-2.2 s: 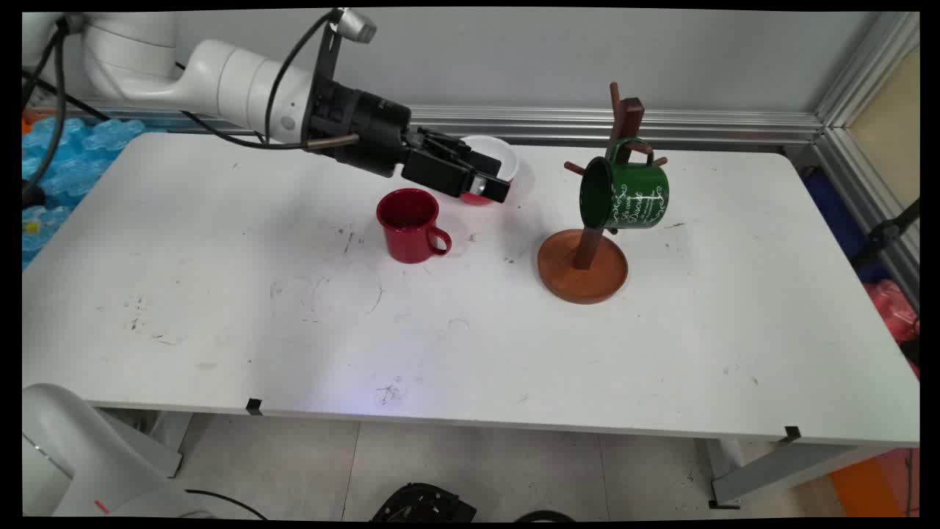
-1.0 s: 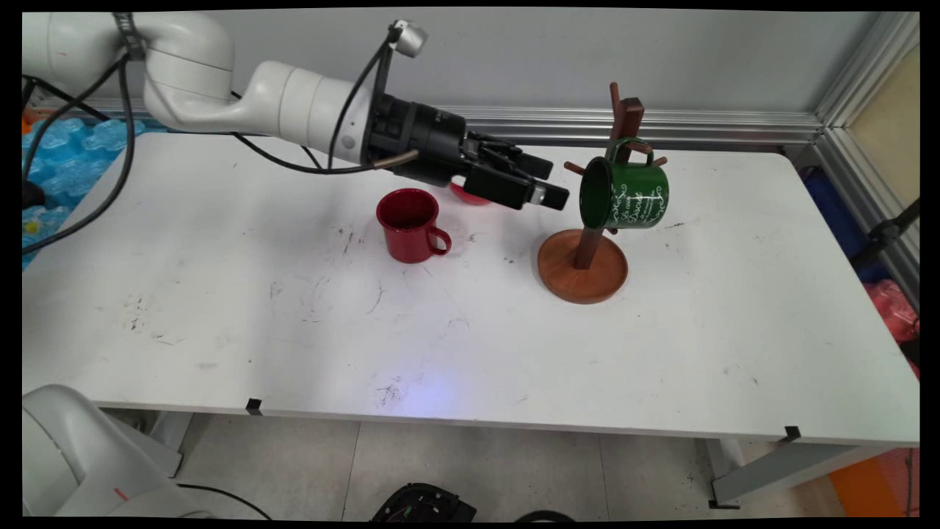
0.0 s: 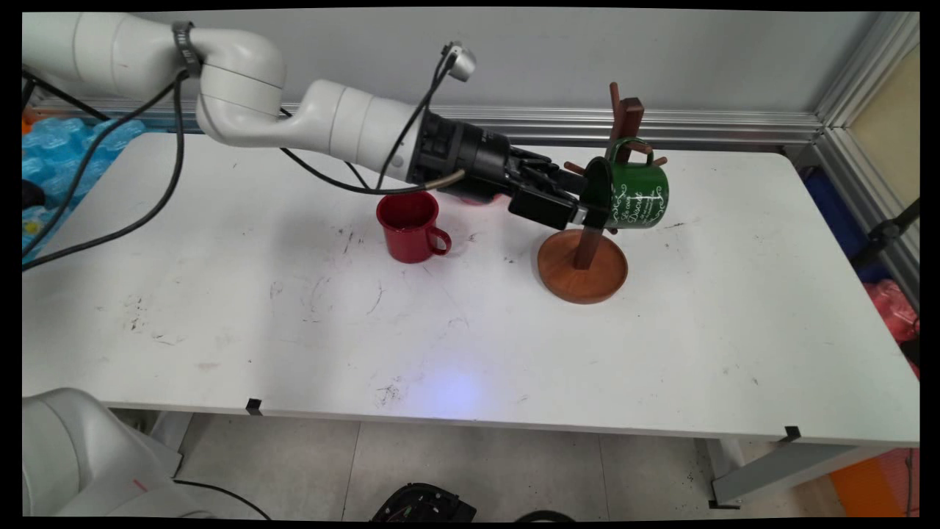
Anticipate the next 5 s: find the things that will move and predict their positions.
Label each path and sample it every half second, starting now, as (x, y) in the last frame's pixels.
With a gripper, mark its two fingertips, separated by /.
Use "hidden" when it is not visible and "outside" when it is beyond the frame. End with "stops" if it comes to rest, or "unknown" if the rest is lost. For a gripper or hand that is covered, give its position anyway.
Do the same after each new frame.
black robot gripper: (607, 219)/(589, 187) (626, 218)/(607, 185) (635, 218)/(615, 186) (644, 219)/(622, 186) (642, 217)/(631, 199) (637, 219)/(631, 209) (635, 220)/(629, 210) (632, 220)/(626, 210) (632, 219)/(626, 209) (633, 215)/(627, 205) (634, 211)/(628, 200)

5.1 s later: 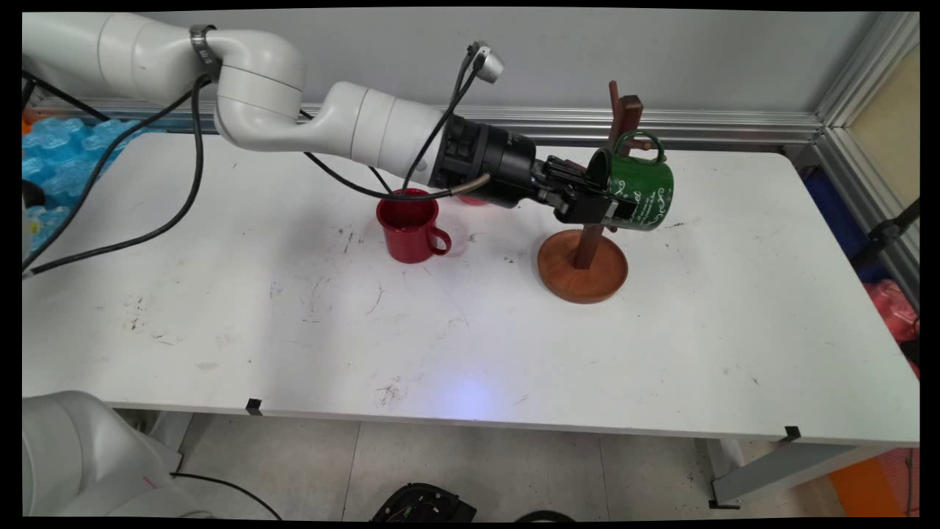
green mug with white lettering: (632, 187) (634, 189) (632, 191) (604, 203) (577, 213) (549, 221) (519, 228) (493, 238) (472, 249) (454, 261) (438, 273)
black robot gripper: (634, 210)/(629, 200) (634, 213)/(629, 203) (629, 219)/(624, 207) (598, 231)/(595, 218) (571, 240)/(568, 227) (541, 247)/(540, 233) (511, 253)/(512, 240) (484, 262)/(486, 250) (462, 272)/(465, 261) (443, 283)/(447, 273) (426, 295)/(430, 285)

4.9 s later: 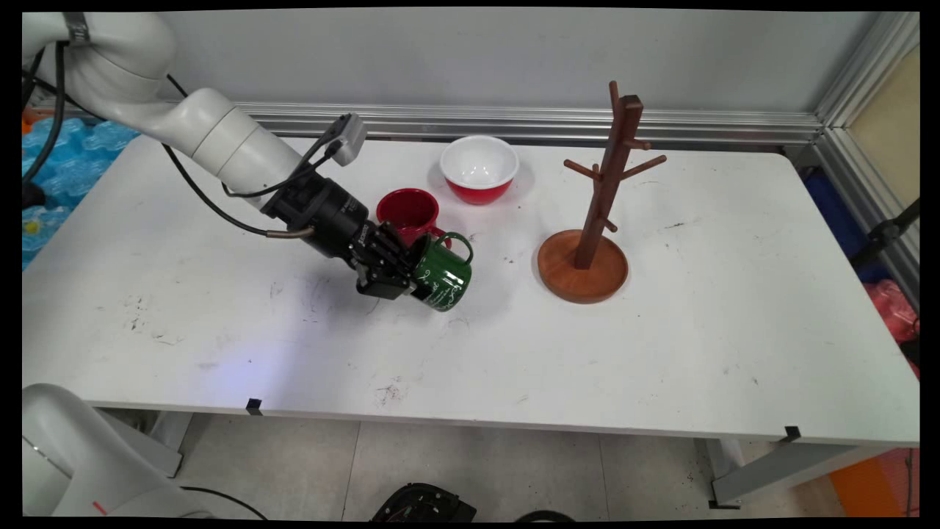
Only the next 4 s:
green mug with white lettering: (441, 272) (429, 271) (424, 270) (416, 274) (407, 275) (402, 276) (401, 278) (405, 283) (407, 285)
black robot gripper: (427, 294)/(432, 284) (419, 291)/(424, 281) (413, 291)/(418, 281) (405, 294)/(409, 283) (394, 294)/(398, 284) (387, 294)/(392, 284) (384, 297)/(393, 281) (384, 303)/(399, 277) (383, 307)/(402, 275)

